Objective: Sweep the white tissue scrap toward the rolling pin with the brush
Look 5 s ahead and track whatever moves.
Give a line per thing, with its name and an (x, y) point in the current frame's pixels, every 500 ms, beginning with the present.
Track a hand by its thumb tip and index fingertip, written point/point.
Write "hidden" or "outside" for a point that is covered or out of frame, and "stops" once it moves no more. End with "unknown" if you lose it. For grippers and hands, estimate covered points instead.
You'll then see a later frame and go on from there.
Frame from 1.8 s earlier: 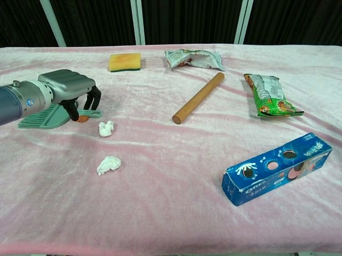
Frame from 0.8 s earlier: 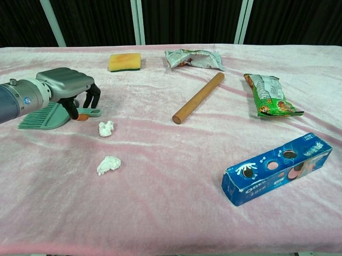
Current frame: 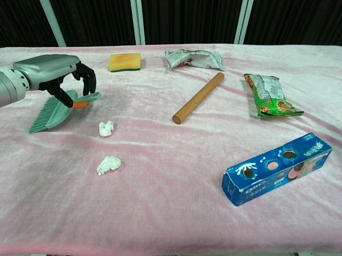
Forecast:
green hand brush: (59, 109) (70, 95) (82, 101) (96, 110) (111, 114) (129, 101) (142, 80) (122, 69) (81, 104) (72, 128) (93, 140)
small white tissue ball: (106, 129) (106, 129) (106, 129) (106, 129) (107, 129) (121, 127) (137, 125) (131, 126) stops
five-fingered robot hand: (88, 103)/(92, 93) (95, 83)/(97, 74) (110, 87)/(113, 77) (124, 93)/(126, 82) (137, 95)/(138, 84) (151, 76)/(150, 65) (156, 45)/(153, 34) (133, 35)/(130, 23) (100, 74)/(98, 65) (95, 97)/(92, 89) (118, 109)/(115, 100)

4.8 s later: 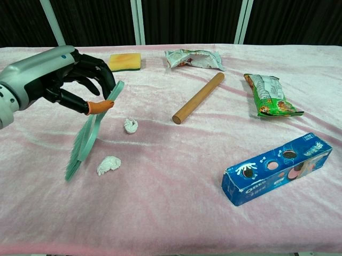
green hand brush: (89, 135) (99, 146) (114, 134) (136, 102) (139, 60) (118, 87) (112, 117) (134, 120) (163, 113) (202, 81) (156, 69)
small white tissue ball: (131, 126) (131, 126) (131, 126) (131, 126) (131, 126) (131, 126) (131, 126) (131, 126) hidden (174, 127) (174, 127)
larger white tissue scrap: (109, 165) (109, 165) (111, 162) (127, 144) (120, 144) (121, 144) (121, 144) (127, 145) (144, 149) (154, 150) (156, 150)
five-fingered robot hand: (113, 103)/(110, 96) (126, 117)/(124, 107) (139, 107)/(136, 95) (158, 77)/(156, 65) (161, 30)/(157, 16) (143, 60)/(142, 48) (138, 95)/(140, 84) (160, 97)/(160, 86) (190, 90)/(189, 78) (226, 46)/(223, 33) (183, 43)/(183, 29)

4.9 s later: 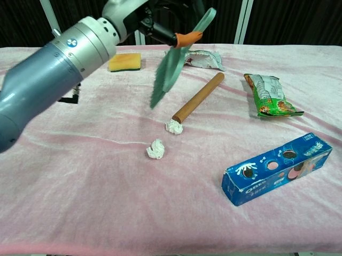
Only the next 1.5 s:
green hand brush: (175, 63) (80, 92) (64, 123) (69, 127)
five-fingered robot hand: (201, 35)/(200, 20) (110, 75)/(113, 64) (96, 112)/(99, 102) (100, 117)/(122, 87)

